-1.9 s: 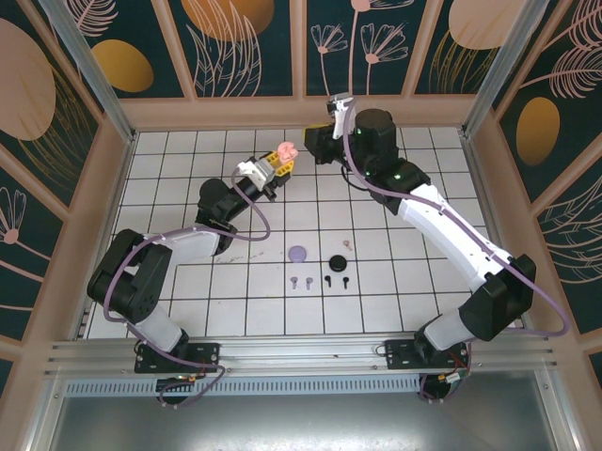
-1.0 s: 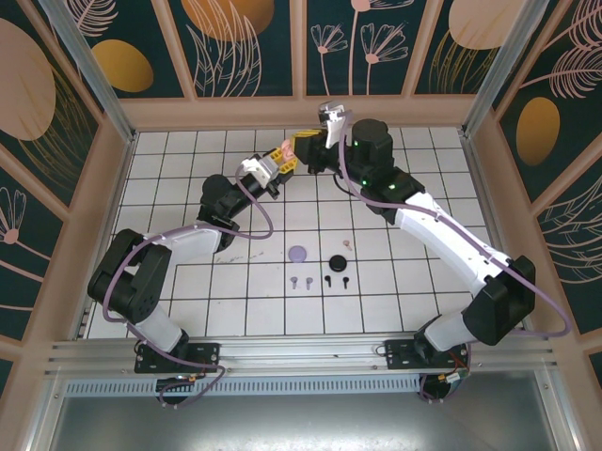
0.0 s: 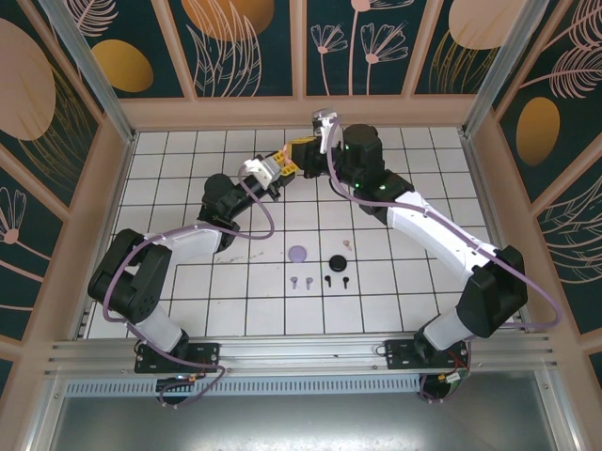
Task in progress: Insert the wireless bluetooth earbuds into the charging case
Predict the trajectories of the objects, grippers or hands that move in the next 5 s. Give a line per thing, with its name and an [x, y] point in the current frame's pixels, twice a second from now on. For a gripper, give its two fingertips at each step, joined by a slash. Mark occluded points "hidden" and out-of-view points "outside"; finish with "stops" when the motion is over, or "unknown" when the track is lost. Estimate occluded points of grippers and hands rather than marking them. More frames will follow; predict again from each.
robot's right gripper: [290, 146]/[293, 144] [291, 154]/[294, 153] [284, 151]/[302, 143] [335, 145]/[356, 147] [341, 227]/[359, 230] [342, 243]/[356, 242] [344, 242]/[354, 241] stops

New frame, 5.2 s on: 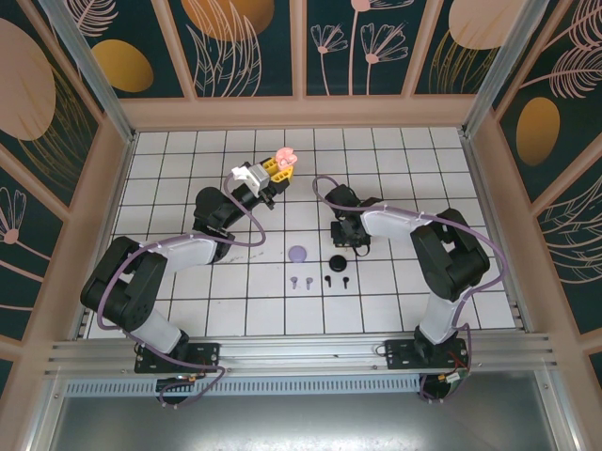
pink charging case: [285, 157] [286, 157] [287, 150] [291, 146] [293, 143] [293, 143] [293, 143] [293, 144] [293, 144] [294, 148] [297, 157]
pink earbud: [287, 160] [287, 160] [289, 153] [292, 149] [293, 146] [293, 146] [293, 146] hidden hidden [295, 151] [297, 160]
pink earbud: hidden hidden hidden hidden [300, 134] [296, 138] [292, 141] [291, 141] [291, 141] [293, 145] [295, 153]
robot's left gripper: [287, 161]/[292, 167] [287, 161]/[292, 166] [289, 154]/[293, 160] [293, 147]/[297, 153] [294, 146]/[298, 152] [294, 146]/[298, 152] [294, 147]/[298, 153] [294, 148]/[299, 154] [295, 149]/[299, 154] [295, 152]/[300, 158] [298, 160]/[302, 166]
robot's right gripper: [343, 240]/[349, 240] [341, 225]/[346, 225] [332, 147]/[337, 148] [321, 113]/[326, 113] [303, 129]/[307, 128] [299, 128]/[304, 127] [296, 134]/[301, 133] [297, 138]/[301, 137] [293, 143]/[306, 140] [305, 115]/[321, 114] [296, 132]/[300, 132]

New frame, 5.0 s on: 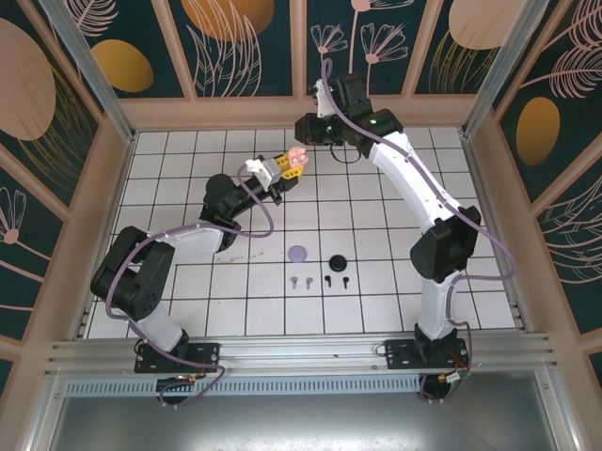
pink charging case: [297, 157] [303, 172] [300, 165] [296, 185] [299, 187] [303, 191] [308, 194] stops
robot's left gripper: [298, 160]/[302, 166] [303, 168]/[306, 174] [300, 165]/[303, 170] [296, 188]/[300, 190] [298, 199]/[301, 199] [297, 193]/[303, 190] [275, 197]/[286, 190] [237, 149]/[253, 145] [204, 152]/[233, 145] [191, 152]/[221, 142] [188, 156]/[217, 143]
robot's right gripper: [296, 132]/[300, 132] [304, 157]/[304, 157] [337, 164]/[341, 164] [344, 194]/[351, 196] [340, 193]/[348, 195] [332, 194]/[345, 196] [326, 198]/[342, 201] [296, 240]/[319, 239] [288, 250]/[310, 248] [285, 255]/[306, 251] [289, 255]/[305, 253]

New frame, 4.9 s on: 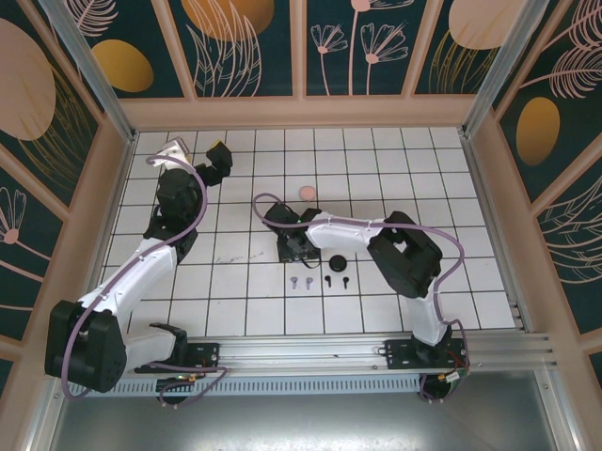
purple charging case: [297, 254] [297, 254] [302, 215] [307, 176] hidden hidden hidden [293, 172] [298, 174] [305, 178] [308, 182]
robot's left gripper: [188, 155]/[218, 143] [201, 157]/[229, 147] [239, 174]/[259, 173] [271, 187]/[282, 187] [286, 180]/[292, 181] [288, 174]/[293, 175] [290, 174]/[293, 175] [291, 175]/[293, 175] [295, 178]/[297, 178] [306, 181]/[307, 182] [308, 184]/[309, 186]
robot's right gripper: [288, 255]/[306, 252] [289, 253]/[304, 251] [309, 190]/[322, 196] [302, 168]/[311, 179] [291, 162]/[299, 173] [287, 165]/[295, 177] [287, 166]/[296, 177] [285, 163]/[298, 179] [311, 151]/[327, 168] [322, 183]/[340, 184] [313, 185]/[329, 183]

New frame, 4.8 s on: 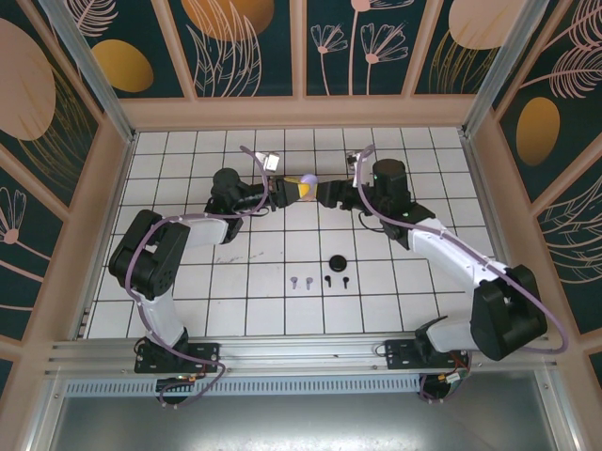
purple charging case: [309, 182] [308, 180] [308, 179] [308, 177] [309, 177] [309, 176] [311, 172] [318, 164] [320, 172] [309, 178] [304, 180]
robot's left gripper: [308, 186]/[308, 187] [307, 184]/[308, 185] [307, 182]/[307, 183] [307, 180]/[307, 182] [307, 181]/[307, 182] [308, 180]/[308, 182] [309, 178]/[310, 182] [297, 162]/[304, 171] [302, 161]/[306, 171] [303, 177]/[305, 186] [304, 185]/[306, 192]
robot's right gripper: [315, 187]/[332, 184] [313, 182]/[328, 180] [327, 177]/[341, 178] [319, 180]/[329, 180] [316, 178]/[324, 178] [315, 178]/[318, 178] [317, 176]/[317, 176] [328, 163]/[328, 163] [330, 172]/[330, 172] [318, 178]/[318, 178] [310, 180]/[310, 179]

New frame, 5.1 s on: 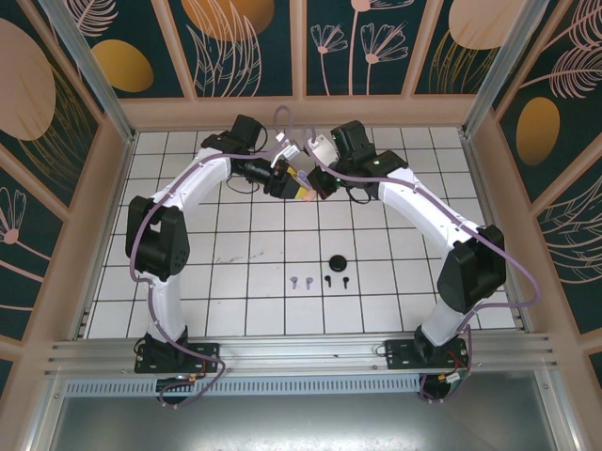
purple charging case: [303, 180] [303, 180] [302, 177] [292, 164] [263, 142] [234, 132] [225, 130] stops
robot's left gripper: [304, 185]/[306, 192] [305, 185]/[306, 191] [305, 186]/[306, 188] [293, 164]/[295, 167] [269, 145]/[273, 148] [236, 133]/[241, 135] [229, 133]/[235, 134] stops
robot's right gripper: [311, 179]/[311, 179] [311, 179]/[312, 179] [311, 178]/[319, 172] [323, 185]/[339, 179] [296, 242]/[312, 241] [284, 265]/[299, 265] [285, 274]/[298, 275] [286, 275]/[298, 276] [289, 279]/[301, 279] stops

